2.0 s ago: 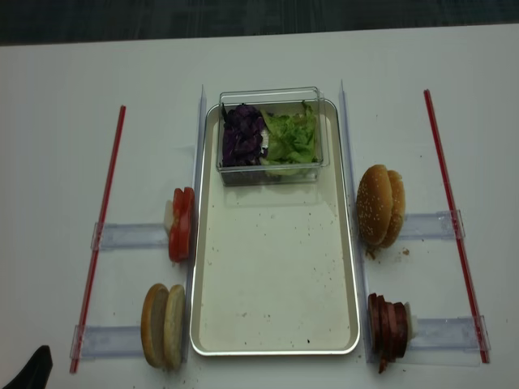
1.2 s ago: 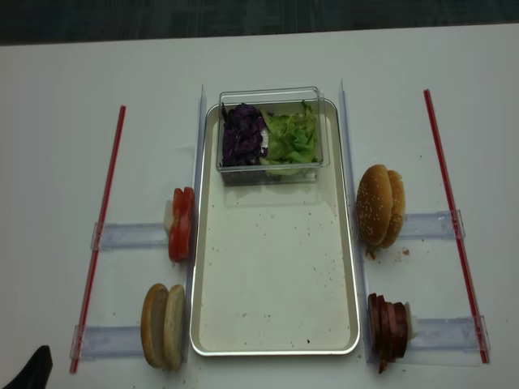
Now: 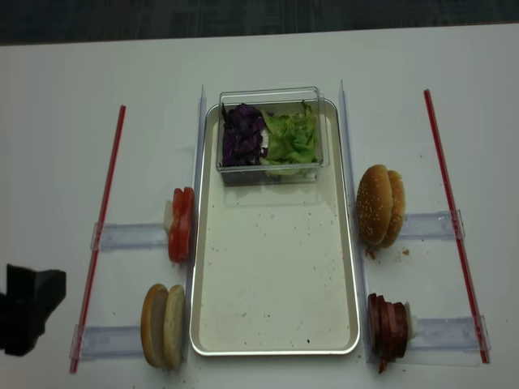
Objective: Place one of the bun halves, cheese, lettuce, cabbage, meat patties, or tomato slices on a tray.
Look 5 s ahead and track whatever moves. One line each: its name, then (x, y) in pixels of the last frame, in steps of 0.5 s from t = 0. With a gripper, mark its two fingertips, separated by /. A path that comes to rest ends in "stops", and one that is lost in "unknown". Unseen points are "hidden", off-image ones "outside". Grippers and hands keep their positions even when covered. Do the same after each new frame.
black gripper: (65, 277)/(62, 272) (94, 244)/(95, 239) (105, 245)/(109, 240) (131, 264)/(136, 261) (157, 284)/(163, 282) (170, 302)/(183, 301) (176, 319)/(198, 319) (170, 326)/(202, 329) (156, 326)/(200, 332) (153, 323)/(199, 332) (158, 315)/(204, 323)

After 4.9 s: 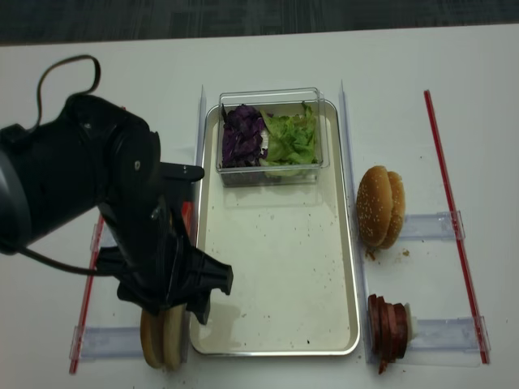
pale bottom bun half: (174, 327) (174, 327) (174, 327) (174, 327) (174, 327) (173, 328) (173, 328) (171, 329) (170, 330) (181, 299) (191, 293)
black gripper: (158, 315)/(204, 323) (160, 311)/(206, 318) (161, 310)/(206, 317) (161, 309)/(206, 316) (163, 314)/(202, 322) (163, 316)/(188, 323) (164, 318)/(180, 323) (161, 317)/(174, 321) (159, 320)/(172, 324) (171, 288)/(183, 292) (179, 282)/(192, 286)

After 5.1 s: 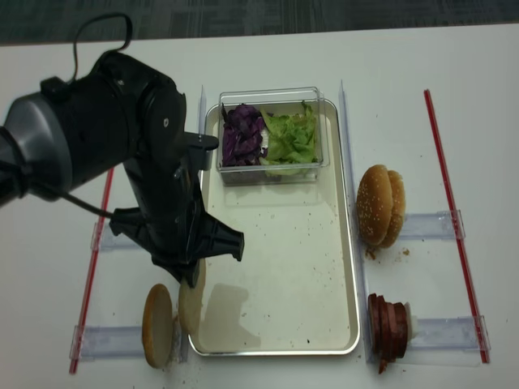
pale bottom bun half: (192, 293) (210, 305) (240, 295) (264, 254) (275, 252) (279, 243) (268, 257) (268, 256) (267, 253) stops
black gripper: (180, 283)/(193, 287) (197, 293)/(209, 298) (225, 283)/(235, 287) (247, 248)/(256, 246) (259, 246)/(267, 244) (264, 236)/(271, 235) (254, 247)/(262, 247) (254, 247)/(262, 247) (252, 244)/(261, 244) stops

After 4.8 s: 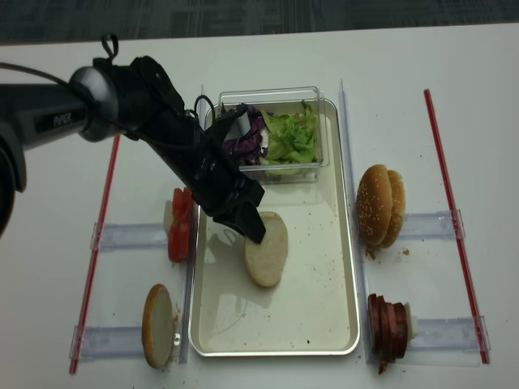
pale bottom bun half: (266, 249) (266, 249) (266, 249) (266, 249) (266, 251) (264, 265) stops
black gripper: (251, 241)/(260, 241) (250, 241)/(261, 241) (248, 241)/(262, 241) (247, 241)/(264, 242) (243, 241)/(265, 243) (238, 241)/(263, 246) (237, 241)/(262, 246) (238, 229)/(263, 235) (217, 187)/(246, 193) (193, 169)/(224, 178) (164, 150)/(197, 160)

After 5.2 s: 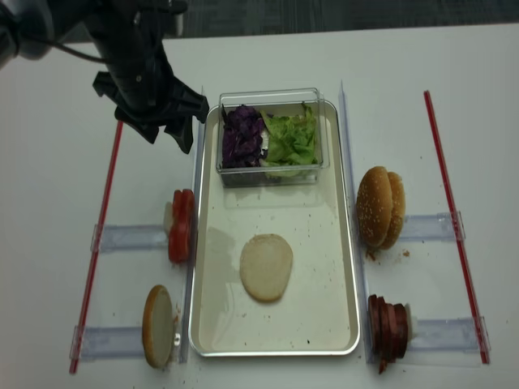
black gripper: (152, 143)/(187, 153) (104, 129)/(141, 135) (82, 127)/(121, 132) (83, 124)/(131, 130) (73, 113)/(122, 119) (63, 120)/(93, 122) (61, 179)/(64, 165) (59, 252)/(8, 229) (63, 326)/(8, 329) (75, 352)/(9, 332) (78, 352)/(10, 329)

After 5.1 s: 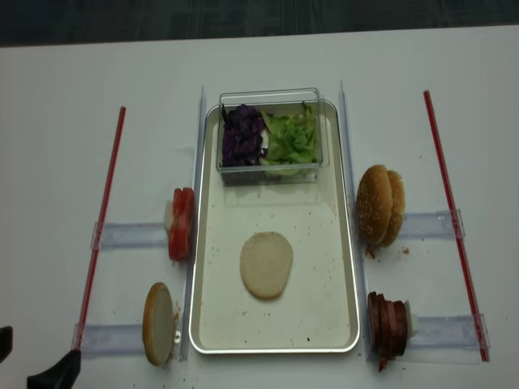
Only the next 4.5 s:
black gripper: (78, 351)/(10, 327) (64, 360)/(59, 357) (61, 358)/(57, 357) (60, 357)/(55, 355) (55, 351)/(50, 349) stops

